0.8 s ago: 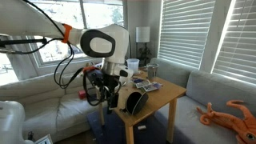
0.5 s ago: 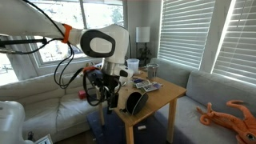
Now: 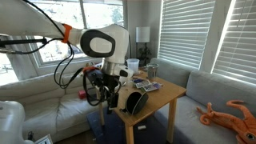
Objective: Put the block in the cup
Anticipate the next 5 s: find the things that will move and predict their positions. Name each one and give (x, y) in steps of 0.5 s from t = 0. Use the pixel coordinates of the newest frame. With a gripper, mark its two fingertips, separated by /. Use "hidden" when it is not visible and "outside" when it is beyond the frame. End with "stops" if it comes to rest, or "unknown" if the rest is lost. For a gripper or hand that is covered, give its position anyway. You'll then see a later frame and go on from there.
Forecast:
gripper: (109, 113)/(103, 103) (109, 113)/(103, 103) (109, 113)/(103, 103) (109, 113)/(103, 103) (114, 87)/(106, 82) (110, 72)/(102, 71) (109, 72)/(102, 69) (97, 78)/(96, 74) (97, 82)/(98, 79) (106, 82)/(108, 78) (106, 84)/(109, 79)

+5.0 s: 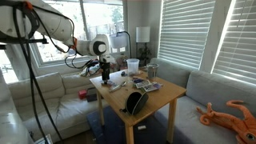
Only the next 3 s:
small wooden block: (106, 84) (106, 84) (107, 81) (116, 69) (129, 53) (137, 46) (134, 49)
gripper: (106, 84)/(109, 79) (108, 85)/(109, 82) (110, 83)/(111, 81) (117, 74)/(118, 73) (133, 49)/(133, 48) (141, 43)/(141, 43) (136, 46)/(136, 46)

